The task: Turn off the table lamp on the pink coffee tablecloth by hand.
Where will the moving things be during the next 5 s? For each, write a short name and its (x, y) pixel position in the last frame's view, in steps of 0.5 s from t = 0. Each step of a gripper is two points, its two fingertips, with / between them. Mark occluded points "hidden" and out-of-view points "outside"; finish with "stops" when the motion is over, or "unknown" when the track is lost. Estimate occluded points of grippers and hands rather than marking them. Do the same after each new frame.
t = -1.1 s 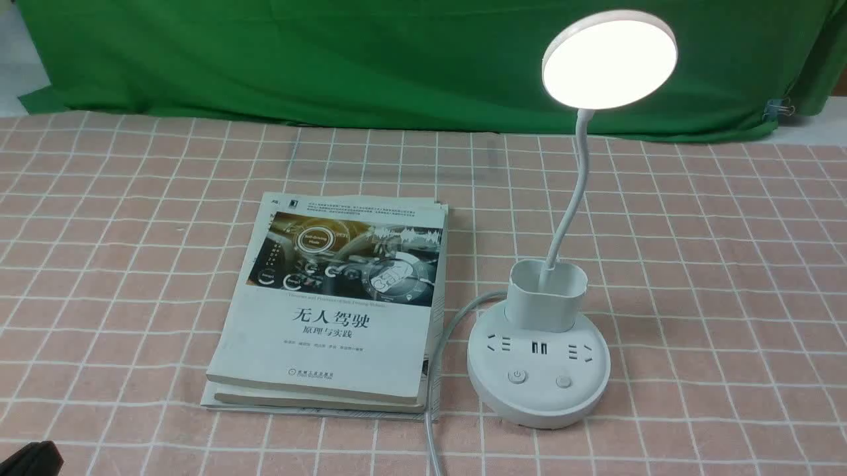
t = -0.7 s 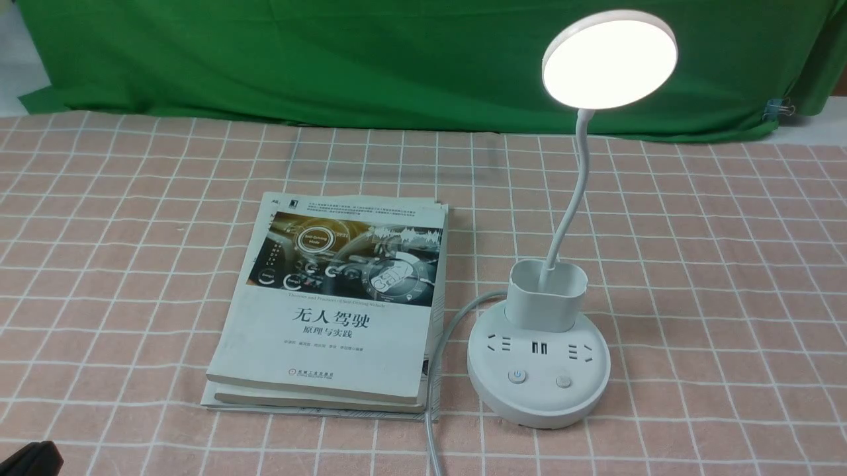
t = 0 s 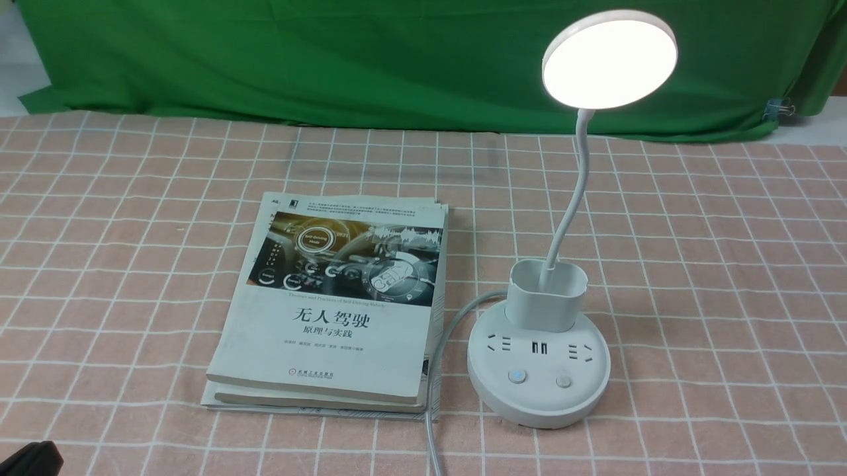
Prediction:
robot's right gripper: outside outside outside (737, 369)/(742, 369) (553, 360)/(558, 360) (546, 372)/(551, 372) (570, 338)/(575, 338) (680, 384)/(691, 383) (785, 356)/(790, 356) outside outside

